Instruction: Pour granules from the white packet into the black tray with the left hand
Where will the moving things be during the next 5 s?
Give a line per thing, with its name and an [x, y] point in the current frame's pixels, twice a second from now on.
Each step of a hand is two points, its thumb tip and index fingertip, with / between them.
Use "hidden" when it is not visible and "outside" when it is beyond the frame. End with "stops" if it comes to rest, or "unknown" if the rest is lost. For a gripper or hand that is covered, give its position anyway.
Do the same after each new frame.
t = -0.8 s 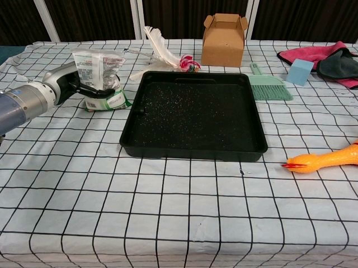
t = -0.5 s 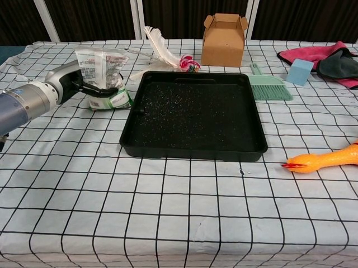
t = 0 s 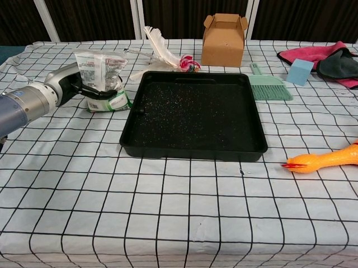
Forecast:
white packet with green trim: [102, 80] [102, 82] [104, 62] [109, 40] [148, 33] [162, 40] [166, 50] [165, 55] [164, 56] [165, 59] [167, 58]
five-fingered robot hand: [116, 92]/[120, 79] [116, 94]/[120, 81] [117, 77]/[121, 64] [121, 59]/[125, 46] [154, 51]/[158, 37] [163, 59]/[168, 46] [164, 70]/[170, 56] [161, 73]/[168, 60] stops

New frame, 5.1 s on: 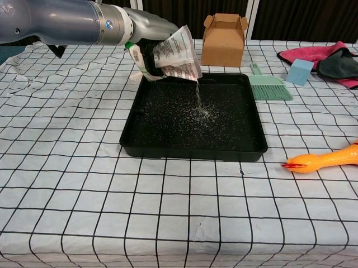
white packet with green trim: [167, 57] [171, 42] [162, 32] [119, 31] [102, 70] [110, 84] [108, 88] stops
five-fingered robot hand: [163, 74]/[170, 60] [176, 62]/[179, 47] [173, 46]/[175, 33] [134, 41]/[134, 28] [117, 82]/[119, 69] [123, 96]/[126, 83] [124, 103]/[124, 87] [119, 105]/[118, 78] [110, 102]/[110, 68] [90, 90]/[95, 55] [42, 88]/[50, 49]

